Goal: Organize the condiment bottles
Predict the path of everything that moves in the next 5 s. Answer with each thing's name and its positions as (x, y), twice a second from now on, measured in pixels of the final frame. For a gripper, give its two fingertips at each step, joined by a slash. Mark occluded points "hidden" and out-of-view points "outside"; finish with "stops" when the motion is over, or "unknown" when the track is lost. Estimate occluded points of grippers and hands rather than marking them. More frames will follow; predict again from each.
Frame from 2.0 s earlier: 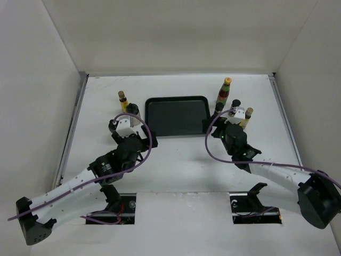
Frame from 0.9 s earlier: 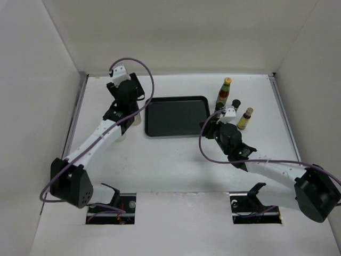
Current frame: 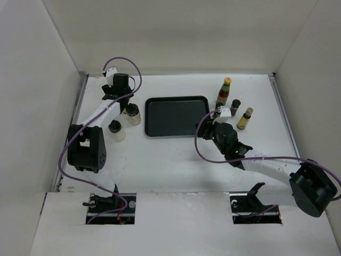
small yellow-label bottle: (124, 102) (124, 102) hidden (156, 87) hidden (155, 100) stops
small yellow-label bottle: (245, 119) (245, 119) (245, 119) (245, 119) (245, 119) hidden (245, 119) (245, 119) (245, 119) (239, 99) (178, 102)
robot's left gripper: (117, 98)/(125, 94) (119, 97)/(123, 95) (123, 78)/(127, 76) (150, 83)/(155, 82) (151, 95)/(155, 94) (145, 95)/(162, 91) (153, 100)/(170, 97) (159, 138)/(175, 140) (157, 136)/(173, 137) (148, 122)/(164, 122) (129, 128)/(143, 122)
robot's right gripper: (197, 124)/(206, 124) (197, 124)/(206, 123) (197, 124)/(206, 123) (197, 124)/(207, 123) (197, 123)/(207, 123) (215, 106)/(229, 108) (246, 98)/(261, 105) (247, 107)/(258, 112) (248, 109)/(254, 112) (245, 87)/(252, 89) (175, 90)/(182, 89)

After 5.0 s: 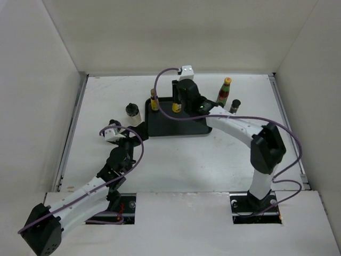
small yellow-label bottle: (176, 102) (168, 97) (165, 97) (165, 99) stops
small dark spice jar: (218, 111) (218, 111) (218, 111) (218, 111) hidden (218, 110) (216, 107) (182, 97) (174, 103) stops
robot's left gripper: (129, 128)/(143, 122) (135, 131)/(148, 126) (137, 131)/(150, 126) (138, 132)/(152, 127) (141, 133)/(154, 128) (144, 135)/(158, 131) stops
robot's right gripper: (175, 90)/(182, 90) (165, 86)/(171, 85) (164, 90)/(169, 89) (160, 90)/(171, 88) (198, 81)/(216, 83) (213, 104)/(227, 106) (214, 100)/(222, 101) (179, 89)/(187, 89) (171, 96)/(179, 95) (172, 102)/(185, 101) (190, 94)/(205, 95)

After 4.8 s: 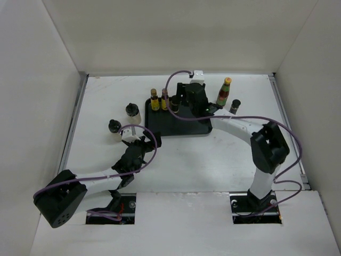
small dark spice jar: (234, 108) (234, 108) (234, 108) (210, 100) (188, 100) (183, 104) stops
red sauce bottle with yellow cap: (224, 92) (224, 92) (224, 92) (224, 92) (224, 92) (224, 92) (224, 92) (224, 92) (224, 92) (223, 89) (210, 88)
robot's right gripper: (178, 94)/(193, 94) (232, 96)/(248, 102) (235, 100)/(243, 103) (208, 93)/(216, 94) (186, 93)/(194, 93) (179, 98)/(189, 98) (183, 88)/(198, 88) (227, 76)/(244, 81) (223, 78)/(235, 80) (228, 79)/(235, 80) (210, 74)/(218, 74)

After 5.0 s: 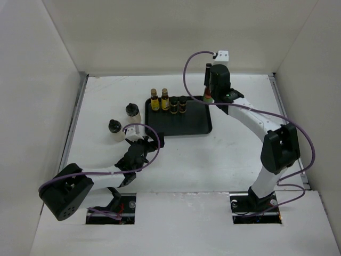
red sauce bottle with yellow cap: (209, 88) (201, 95) stops
white shaker with black lid: (117, 131) (117, 131) (117, 131) (117, 131) hidden hidden hidden hidden hidden (179, 120) (179, 120)
robot's left gripper: (148, 136)/(162, 133) (148, 136)/(162, 133) (148, 136)/(162, 132) (150, 127)/(160, 124) (122, 124)/(137, 116) (108, 130)/(122, 121) (110, 127)/(118, 122) (124, 121)/(135, 116) (171, 113)/(181, 113) (173, 112)/(189, 112) (128, 106)/(145, 100)
robot's right gripper: (210, 74)/(218, 74) (199, 84)/(205, 83) (193, 79)/(207, 80) (215, 92)/(221, 93) (199, 129)/(213, 129) (194, 131)/(210, 130) (194, 132)/(209, 131) (200, 129)/(215, 129) (208, 125)/(223, 128) stops

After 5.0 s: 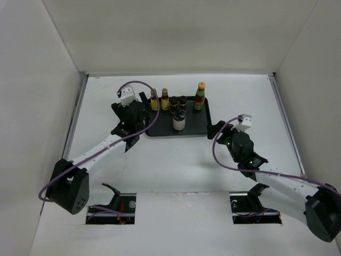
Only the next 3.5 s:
robot's left gripper: (126, 108)/(143, 101) (126, 116)/(141, 110) (127, 112)/(137, 109) (148, 112)/(159, 111) (150, 118)/(164, 117) (128, 113)/(146, 106) (113, 145)/(126, 133) (115, 148)/(128, 137)
robot's right gripper: (209, 125)/(224, 128) (207, 127)/(222, 129) (206, 127)/(221, 130) (206, 127)/(221, 130) (207, 126)/(222, 129) (212, 124)/(228, 128) (229, 121)/(244, 129) (233, 124)/(247, 133)

